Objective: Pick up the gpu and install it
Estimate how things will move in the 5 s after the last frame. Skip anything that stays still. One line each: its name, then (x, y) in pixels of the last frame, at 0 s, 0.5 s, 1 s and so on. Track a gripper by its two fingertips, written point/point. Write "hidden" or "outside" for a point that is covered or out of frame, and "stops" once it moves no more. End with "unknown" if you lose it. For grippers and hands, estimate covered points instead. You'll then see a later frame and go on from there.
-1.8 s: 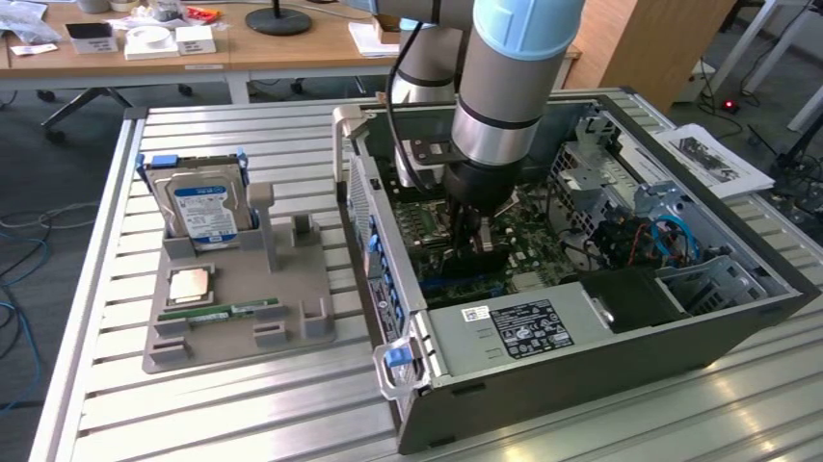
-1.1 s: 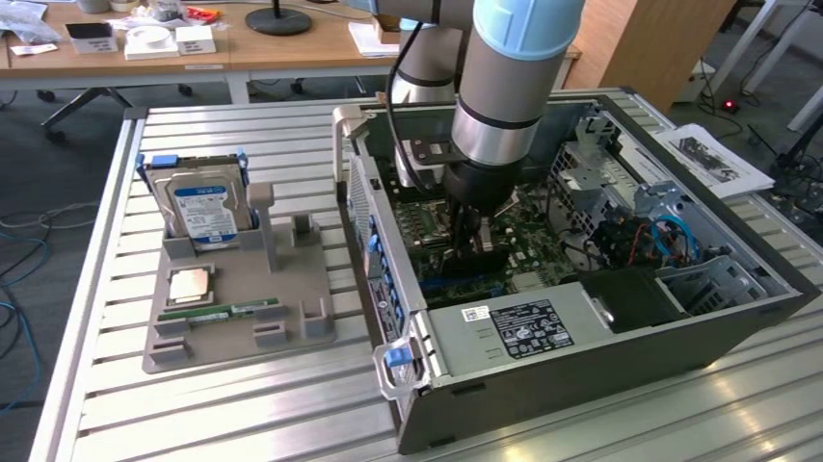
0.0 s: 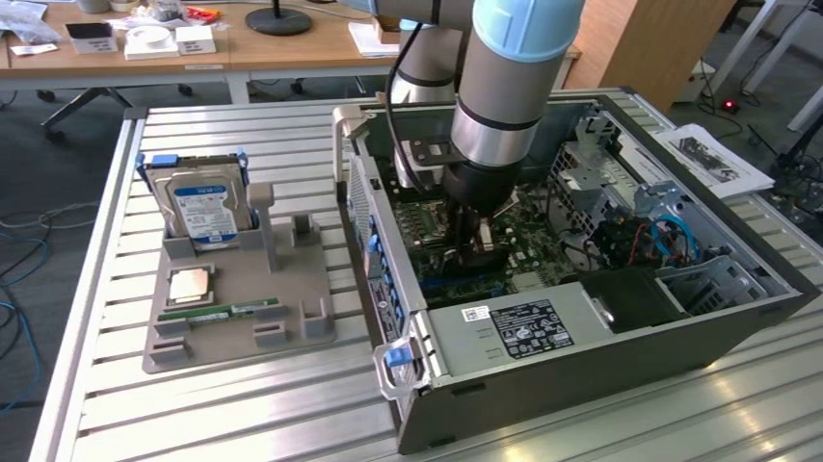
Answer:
gripper: (453, 245)/(459, 266) (452, 239)/(461, 270) (451, 235)/(462, 272) (453, 229)/(464, 266) (455, 221)/(466, 259) (458, 209)/(470, 247) (460, 198)/(473, 236) (462, 191)/(475, 229) stops

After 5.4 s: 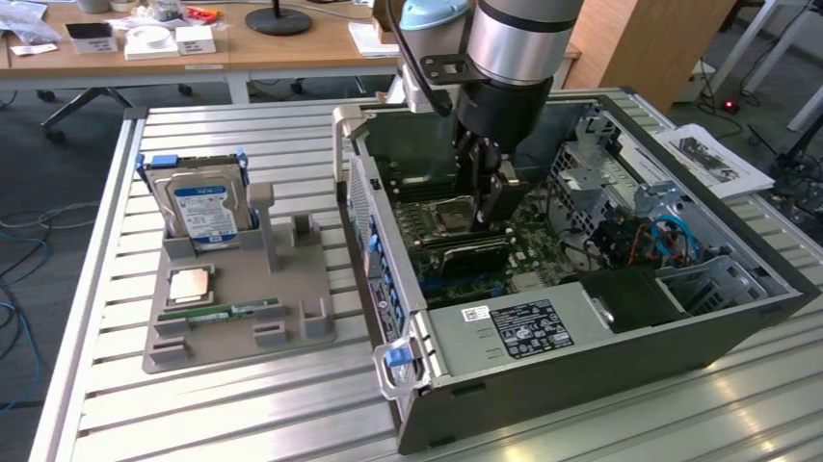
gripper: (462, 190)/(476, 228) (462, 190)/(476, 228) (463, 195)/(474, 225) (465, 203)/(471, 220) (467, 210)/(468, 213) (467, 211)/(468, 211) (472, 210)/(472, 211) (479, 210)/(479, 210) (479, 210)/(479, 211) (476, 215)/(477, 215) (474, 220)/(474, 220)

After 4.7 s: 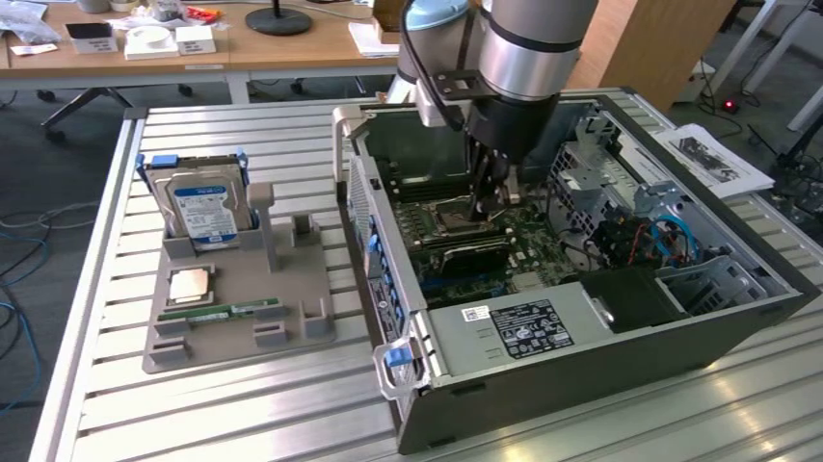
gripper: (475, 217)/(476, 217) (473, 221)/(473, 222) (471, 226)/(472, 227) (468, 230)/(468, 231) (464, 233)/(464, 234) (461, 237)/(461, 237) stops

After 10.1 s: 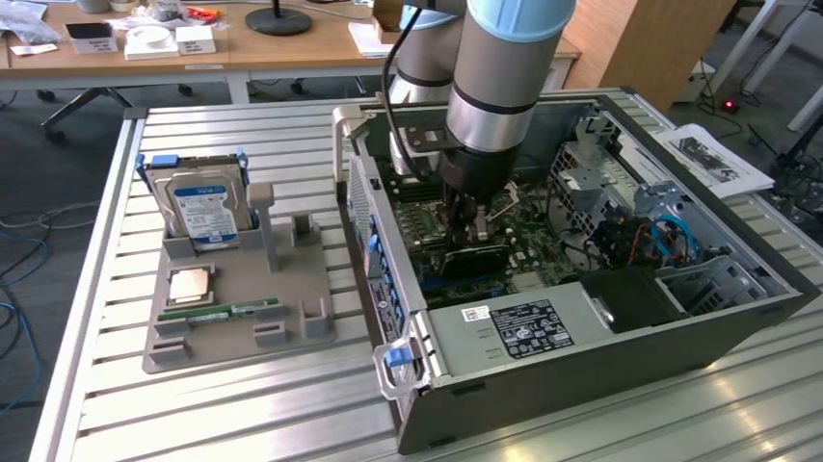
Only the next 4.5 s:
gripper: (453, 246)/(453, 246) (451, 247)/(451, 247) (451, 247)/(451, 248) (451, 247)/(451, 247) (453, 240)/(453, 241) (456, 235)/(457, 236) (460, 230)/(460, 230) (463, 223)/(463, 223) stops

